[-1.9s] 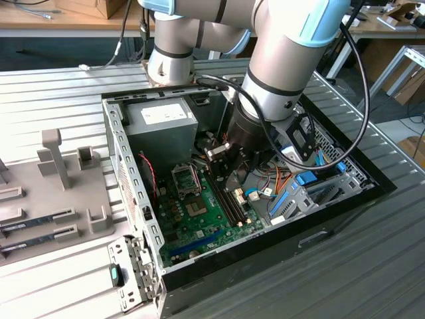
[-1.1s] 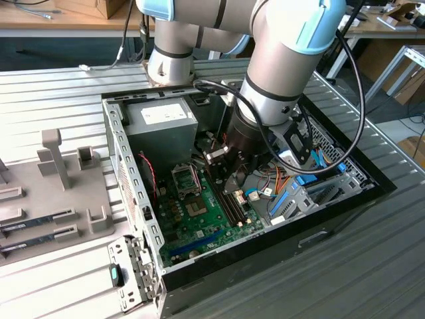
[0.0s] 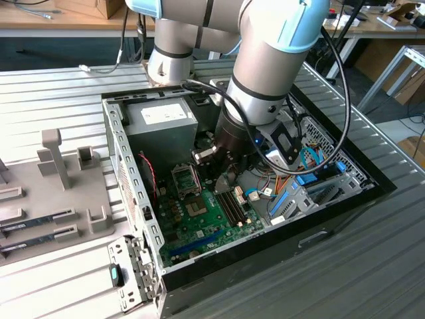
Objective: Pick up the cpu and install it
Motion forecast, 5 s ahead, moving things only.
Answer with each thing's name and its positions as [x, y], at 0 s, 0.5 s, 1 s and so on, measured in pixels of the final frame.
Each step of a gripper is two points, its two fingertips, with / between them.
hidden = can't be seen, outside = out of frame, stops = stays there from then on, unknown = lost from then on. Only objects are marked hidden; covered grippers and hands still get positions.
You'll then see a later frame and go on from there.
square CPU chip: [218, 188] [216, 189] [215, 189] [214, 190] [214, 191] [214, 192] [213, 194] [208, 197] [201, 199] [199, 202] [198, 204]
gripper: [230, 183]/[213, 187] [227, 182]/[209, 186] [226, 183]/[208, 187] [226, 183]/[208, 188] [226, 184]/[208, 188] [225, 186]/[208, 190] [226, 188]/[208, 192] [219, 192]/[201, 196] [211, 194]/[193, 199] [209, 196]/[192, 201] [208, 198]/[191, 203]

